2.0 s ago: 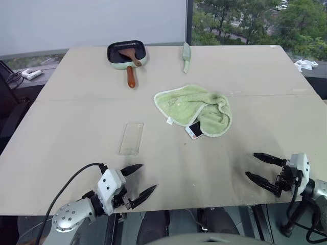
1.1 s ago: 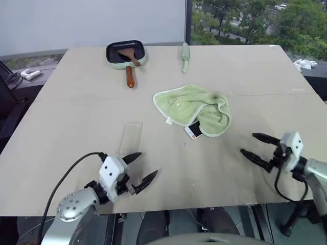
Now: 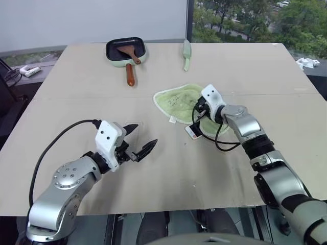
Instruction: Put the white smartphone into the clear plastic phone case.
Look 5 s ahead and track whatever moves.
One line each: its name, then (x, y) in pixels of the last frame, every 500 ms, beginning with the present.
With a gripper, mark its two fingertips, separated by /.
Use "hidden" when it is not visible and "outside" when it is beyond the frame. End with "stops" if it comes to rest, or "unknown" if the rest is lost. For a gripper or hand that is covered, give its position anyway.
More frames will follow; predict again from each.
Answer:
green towel: (195, 108) (272, 75) (291, 100) (293, 100) stops
clear plastic phone case: (131, 139) (131, 139) hidden hidden hidden (131, 139) (131, 139) (132, 138) (136, 134) (144, 127) (147, 126)
left gripper: (138, 125)/(158, 139) (146, 110)/(165, 127) (166, 106)/(183, 125) (155, 111)/(175, 127) (144, 118)/(165, 129) (133, 124)/(157, 130) (123, 129)/(138, 145) (118, 146)/(122, 164) (128, 149)/(128, 151) (157, 131)/(160, 134) (160, 118)/(174, 128)
right gripper: (197, 107)/(195, 109) (270, 67)/(269, 71) (283, 86)/(283, 89) (269, 89)/(266, 101) (251, 100)/(246, 114) (223, 122)/(220, 144) (222, 120)/(217, 142) (220, 119)/(214, 142) (219, 122)/(215, 149) stops

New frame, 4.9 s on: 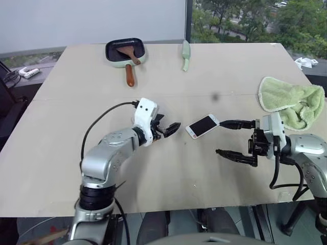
green towel: (293, 101) (297, 105) stops
clear plastic phone case: (146, 126) (149, 126) (151, 126) (152, 126) (159, 124) (159, 124) (159, 124) (170, 135) (180, 146) (185, 158) (185, 157)
left gripper: (165, 115)/(181, 123) (142, 127)/(146, 147) (143, 134)/(142, 146) (149, 136)/(149, 140) (163, 135)/(163, 137) (156, 122)/(157, 133) (157, 129)/(156, 134) (169, 140)/(169, 145) (181, 152)/(181, 155) (187, 166)/(187, 168) (193, 152)/(193, 171)
right gripper: (219, 124)/(216, 151) (219, 123)/(214, 150) (219, 125)/(214, 151) (219, 125)/(214, 151) (219, 124)/(214, 150) (218, 125)/(212, 151) (218, 126)/(212, 151) (222, 127)/(216, 152) (227, 128)/(220, 153) (230, 130)/(224, 155) (231, 133)/(226, 158)

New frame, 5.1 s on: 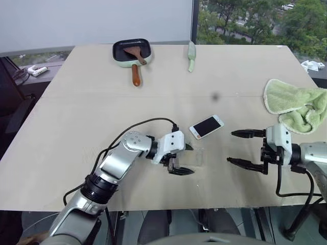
white smartphone: (207, 127) (205, 127) (205, 127) (202, 124) (204, 125) (205, 125) (207, 125) (205, 129) (199, 140) (192, 148) (189, 153)
left gripper: (194, 150)/(195, 172) (157, 123)/(165, 144) (142, 121)/(154, 142) (141, 122)/(154, 142) (142, 124)/(155, 145) (144, 126)/(156, 147) (143, 126)/(155, 146) (146, 124)/(157, 145) (152, 124)/(163, 145) (162, 129)/(169, 143) (172, 141)/(172, 143)
right gripper: (231, 133)/(227, 159) (229, 117)/(223, 138) (208, 113)/(209, 133) (202, 114)/(203, 132) (207, 116)/(207, 133) (211, 118)/(211, 133) (213, 119)/(213, 134) (212, 122)/(213, 138) (206, 131)/(208, 149) (200, 138)/(201, 159) (198, 143)/(197, 163)

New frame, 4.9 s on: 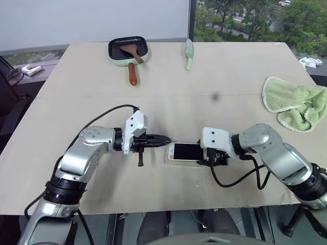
clear plastic phone case: (183, 156) (183, 156) (183, 156) (183, 156) (183, 156) (183, 156) (183, 156) (183, 156) (185, 156) (190, 156) (190, 155)
left gripper: (171, 139)/(171, 141) (176, 148)/(176, 150) (176, 155)/(176, 157) (178, 155)/(178, 157) (179, 155)/(179, 157) (178, 156)/(178, 158) (180, 155)/(180, 158) (172, 147)/(172, 149) (163, 151)/(163, 153) (170, 151)/(170, 154) (172, 151)/(172, 153)
right gripper: (198, 142)/(197, 162) (198, 146)/(196, 166) (198, 146)/(196, 166) (197, 146)/(196, 166) (197, 146)/(195, 166) (200, 147)/(199, 164) (210, 147)/(209, 158) (214, 151)/(213, 154) (211, 152)/(211, 154) stops

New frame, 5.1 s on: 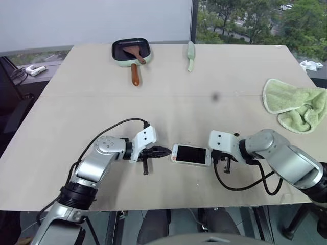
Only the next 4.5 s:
green towel: (296, 104) (296, 104) (296, 104) (294, 105) (293, 106) (293, 106) (293, 106) (290, 108) (288, 108) (285, 108)
clear plastic phone case: (190, 155) (197, 144) (197, 144) (196, 144) (196, 145) (196, 146) (196, 146) (194, 147) stops
white smartphone: (191, 155) (197, 143) (197, 143) (196, 143) (196, 144) (196, 145) (196, 145) (194, 146) stops
left gripper: (172, 151)/(172, 153) (177, 145)/(177, 146) (180, 134)/(180, 135) (185, 142)/(185, 143) (186, 146)/(186, 148) (186, 147)/(186, 149) (187, 147)/(187, 149) (186, 147)/(186, 149) (184, 145)/(184, 146) (180, 140)/(180, 142)
right gripper: (211, 154)/(211, 156) (216, 134)/(216, 136) (207, 120)/(206, 122) (202, 129)/(202, 131) (204, 135)/(203, 137) (206, 137)/(206, 139) (207, 135)/(207, 137) (206, 139)/(206, 141) (205, 138)/(205, 140) (202, 135)/(202, 137)

